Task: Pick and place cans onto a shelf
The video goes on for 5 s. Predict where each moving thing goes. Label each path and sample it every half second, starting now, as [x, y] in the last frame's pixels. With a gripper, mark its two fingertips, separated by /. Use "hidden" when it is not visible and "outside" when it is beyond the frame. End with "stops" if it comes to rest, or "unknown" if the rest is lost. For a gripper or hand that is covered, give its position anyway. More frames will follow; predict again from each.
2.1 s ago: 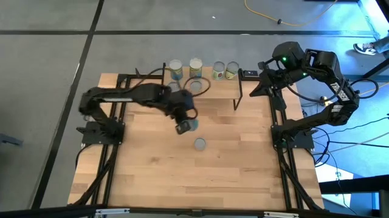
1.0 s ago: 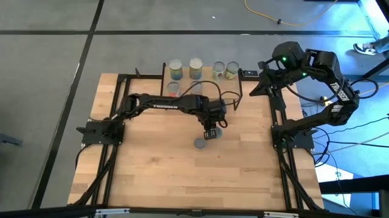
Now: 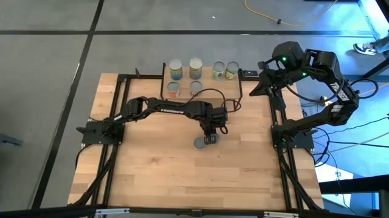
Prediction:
robot's left gripper: [213, 133]/[213, 134] [214, 132]/[214, 134] [216, 113]/[216, 115] [199, 100]/[199, 103] [180, 91]/[181, 94] [170, 88]/[170, 91] stops
robot's right gripper: [250, 96]/[250, 96] [250, 96]/[250, 96] [252, 103]/[252, 103] [243, 118]/[242, 118] [226, 127]/[226, 126] [222, 137]/[221, 135] [221, 139]/[220, 138] [219, 138]/[218, 137] [220, 137]/[219, 136] [219, 137]/[219, 136] [223, 143]/[221, 141]

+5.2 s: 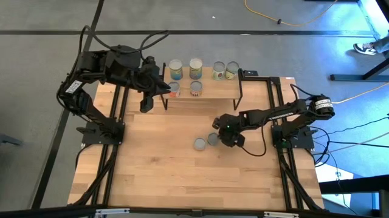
short teal can: [213, 139] [213, 139] [213, 139] [212, 137] [217, 128] [218, 113] [217, 96] [216, 89] stops
robot's left gripper: [171, 89]/[171, 92] [171, 89]/[171, 92] [171, 89]/[171, 92] [171, 89]/[171, 92] [170, 90]/[170, 93] [168, 92]/[168, 94] [168, 92]/[168, 95] [168, 91]/[168, 94] [168, 91]/[168, 94] [168, 91]/[168, 94] [169, 100]/[169, 103]
robot's right gripper: [220, 139]/[218, 138] [221, 141]/[219, 139] [221, 142]/[219, 140] [218, 142]/[217, 141] [219, 133]/[219, 133] [221, 122]/[221, 122] [218, 95]/[218, 95] [214, 94]/[214, 94] [213, 95]/[213, 95] [214, 95]/[214, 93] [218, 84]/[219, 80]

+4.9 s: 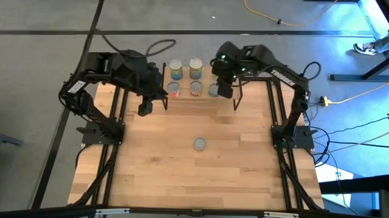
short yellow can: [200, 144] [200, 144] [200, 144] [200, 144] [200, 144] [200, 144] [200, 144] [199, 143] [207, 140] [216, 138] [220, 140]
robot's left gripper: [168, 95]/[168, 98] [181, 115]/[181, 118] [197, 134]/[197, 136] [195, 145]/[194, 147] [197, 149]/[196, 151] [198, 147]/[197, 149] [197, 147]/[196, 149] [197, 146]/[197, 146] [207, 145]/[207, 145] [220, 144]/[220, 145] [218, 147]/[218, 147]
robot's right gripper: [216, 86]/[217, 83] [230, 84]/[230, 80] [243, 81]/[243, 77] stops

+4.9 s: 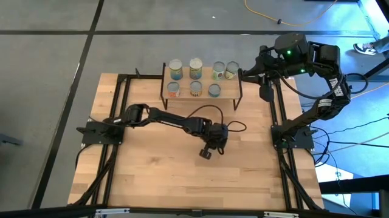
robot's left gripper: [218, 146]/[218, 146] [219, 146]/[218, 147] [223, 130]/[223, 131] [216, 121]/[216, 121] [208, 132]/[208, 133] [197, 110]/[197, 110] [176, 108]/[176, 108] [168, 110]/[168, 110] stops
robot's right gripper: [243, 81]/[243, 77] [243, 81]/[243, 77] [246, 93]/[245, 89] [244, 107]/[243, 103] [234, 117]/[233, 113] [232, 116]/[231, 113] [232, 117]/[231, 113] [228, 120]/[228, 117] [224, 130]/[224, 127] [222, 137]/[222, 134] [221, 139]/[221, 136]

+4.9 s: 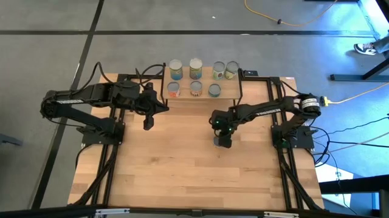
short yellow can: [219, 141] [217, 140] [219, 138] [219, 134] [224, 124] [229, 105] [230, 92] stops
robot's right gripper: [221, 138]/[221, 135] [217, 136]/[217, 136] [220, 135]/[220, 135] [220, 131]/[220, 131] [226, 119]/[226, 119] [230, 102]/[230, 101] [233, 83]/[233, 83] [233, 83]/[233, 83] [233, 84]/[233, 84] [233, 86]/[234, 84] [236, 83]/[237, 81]

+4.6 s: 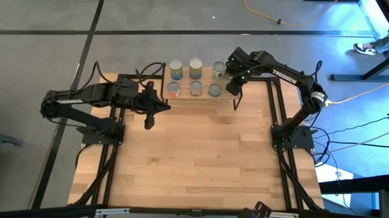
robot's left gripper: [171, 107]/[171, 108] [171, 108]/[171, 108] [166, 101]/[166, 101] [145, 93]/[145, 93] [133, 99]/[133, 99] [124, 104]/[124, 104] [134, 111]/[134, 111] [143, 116]/[143, 116] [144, 117]/[144, 117] [143, 117]/[143, 117] [151, 121]/[151, 121]
robot's right gripper: [233, 86]/[234, 84] [237, 82]/[238, 80] [239, 81]/[239, 81] [251, 84]/[251, 84] [255, 88]/[255, 88] [242, 99]/[242, 99] [244, 106]/[244, 106] [248, 111]/[248, 111] [250, 114]/[250, 114] stops

